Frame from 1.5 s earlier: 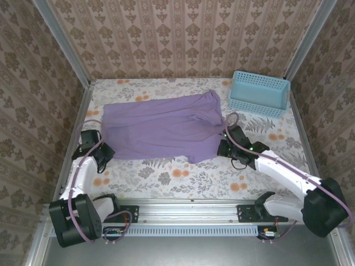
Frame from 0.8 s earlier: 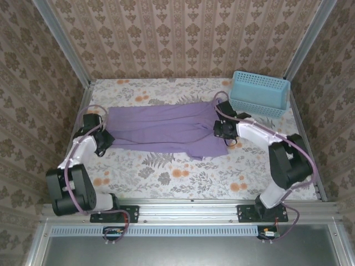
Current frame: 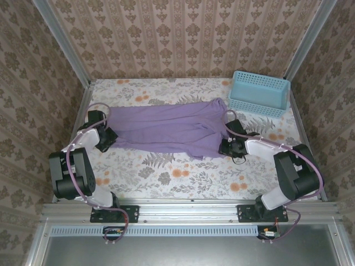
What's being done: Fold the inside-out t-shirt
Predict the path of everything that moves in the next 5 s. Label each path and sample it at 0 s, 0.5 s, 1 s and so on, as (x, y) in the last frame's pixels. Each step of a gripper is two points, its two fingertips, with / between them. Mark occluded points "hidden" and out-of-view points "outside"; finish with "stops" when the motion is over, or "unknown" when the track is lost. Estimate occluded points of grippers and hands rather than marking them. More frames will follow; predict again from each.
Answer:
purple t-shirt: (171, 129) (171, 132) (172, 136) (171, 125) (171, 124) (170, 124) (171, 124) (172, 124) (175, 124) (177, 124) (180, 125)
robot's left gripper: (111, 142)/(111, 142) (109, 146)/(109, 146) (109, 159)/(110, 158) (107, 132)/(108, 132) (109, 123)/(111, 121) (101, 121)/(112, 114) (108, 133)/(119, 127) (110, 135)/(120, 130) (102, 137)/(108, 134) (115, 119)/(126, 116) (114, 126)/(117, 125)
robot's right gripper: (221, 151)/(226, 152) (231, 156)/(231, 157) (232, 157)/(232, 157) (222, 122)/(223, 122) (217, 104)/(218, 104) (213, 102)/(221, 104) (204, 131)/(213, 131) (206, 132)/(215, 134) (216, 131)/(223, 133) (217, 131)/(224, 134) (221, 132)/(227, 134)

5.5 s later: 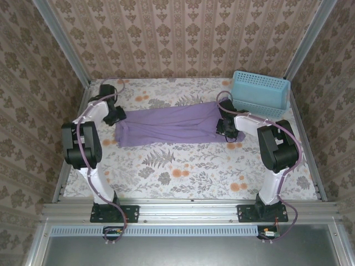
robot's left gripper: (115, 121)/(122, 118) (121, 124)/(125, 123) (117, 124)/(117, 124) (114, 110)/(114, 110) (99, 125)/(110, 120) (119, 136)/(132, 133) (107, 149)/(112, 146) (101, 145)/(107, 142) (110, 154)/(112, 152) (105, 152)/(112, 146) (123, 139)/(131, 136)
robot's right gripper: (221, 132)/(227, 134) (221, 132)/(227, 134) (222, 132)/(227, 134) (223, 132)/(227, 134) (223, 132)/(227, 134) (223, 132)/(228, 134) (223, 132)/(228, 134) (224, 133)/(228, 134) (224, 128)/(230, 130) (210, 131)/(220, 135) (208, 129)/(214, 132)

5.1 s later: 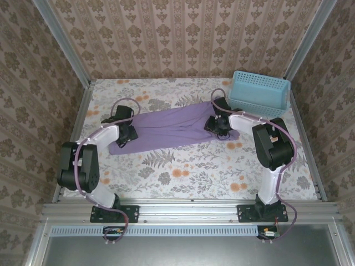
robot's left gripper: (123, 139)/(132, 136) (121, 144)/(130, 140) (120, 144)/(129, 140) stops
robot's right gripper: (207, 129)/(214, 131) (205, 133)/(213, 133) (207, 132)/(210, 133) (206, 132)/(211, 133) (208, 134)/(210, 134) (208, 130)/(209, 130) (202, 105)/(203, 105) (194, 102)/(201, 100) (208, 115)/(217, 114) (209, 114)/(212, 114) (206, 103)/(206, 103)

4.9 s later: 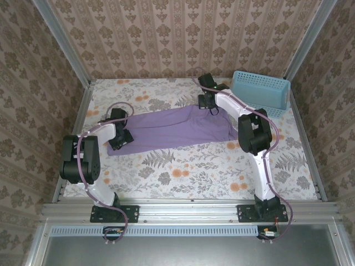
purple t-shirt: (174, 127) (174, 127) (167, 132) (164, 132) (164, 132) (172, 138) (181, 142) (186, 140) (182, 143) (176, 145) (173, 147)
robot's left gripper: (118, 146)/(128, 141) (118, 147)/(127, 142) (107, 152)/(116, 146) (107, 152)/(117, 145) (108, 152)/(118, 145) (118, 154)/(129, 149) (117, 156)/(129, 150) (135, 158)/(145, 155) (136, 160)/(145, 156) (141, 161)/(148, 159) (141, 161)/(147, 159)
robot's right gripper: (207, 104)/(207, 104) (200, 95)/(207, 95) (208, 113)/(226, 112) (202, 119)/(219, 121) (201, 121)/(208, 122) (217, 129)/(218, 129) (223, 123)/(224, 123) (220, 107)/(221, 107) (186, 125)/(186, 125) (165, 127)/(165, 127) (156, 129)/(157, 129)

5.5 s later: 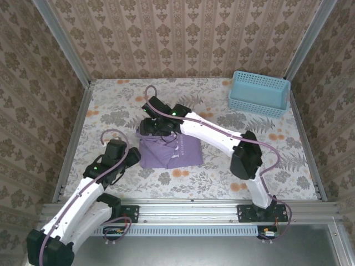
purple t-shirt: (170, 149) (170, 148) (170, 148) (170, 147) (169, 148) (177, 148) (179, 152) (180, 153) (181, 154) (183, 158) (184, 157)
robot's left gripper: (124, 159)/(136, 153) (154, 140)/(171, 141) (144, 149)/(155, 149) (117, 159)/(127, 156) (139, 160)/(149, 157) (142, 150)/(149, 147) (134, 132)/(150, 128) (146, 150)/(158, 146) (146, 150)/(157, 147) (151, 149)/(163, 146) (162, 146)/(172, 144)
robot's right gripper: (145, 130)/(157, 130) (193, 131)/(204, 132) (189, 138)/(199, 139) (192, 137)/(202, 138) (178, 126)/(187, 126) (200, 146)/(209, 148) (191, 143)/(205, 144) (183, 129)/(198, 128) (181, 133)/(188, 132) (190, 139)/(191, 139) (190, 139)/(191, 139)

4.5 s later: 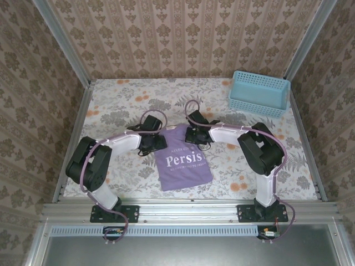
purple t-shirt: (183, 158) (184, 157) (186, 159) (179, 138) (175, 123) (177, 131) (179, 138) (181, 142) (184, 142) (184, 142) (183, 132)
robot's left gripper: (151, 149)/(163, 145) (162, 146)/(172, 144) (168, 144)/(169, 144) (158, 106)/(158, 105) (162, 148)/(163, 148) (161, 146)/(161, 145) (154, 145)/(159, 143) (149, 136)/(159, 134) (147, 151)/(154, 149) (155, 149)/(166, 148) (158, 139)/(165, 137)
robot's right gripper: (190, 139)/(191, 139) (190, 139)/(191, 139) (196, 140)/(197, 140) (193, 103)/(194, 103) (194, 137)/(195, 137) (195, 139)/(196, 139) (194, 134)/(197, 135) (192, 129)/(204, 129) (202, 139)/(212, 140) (195, 149)/(209, 148) (191, 141)/(205, 142)

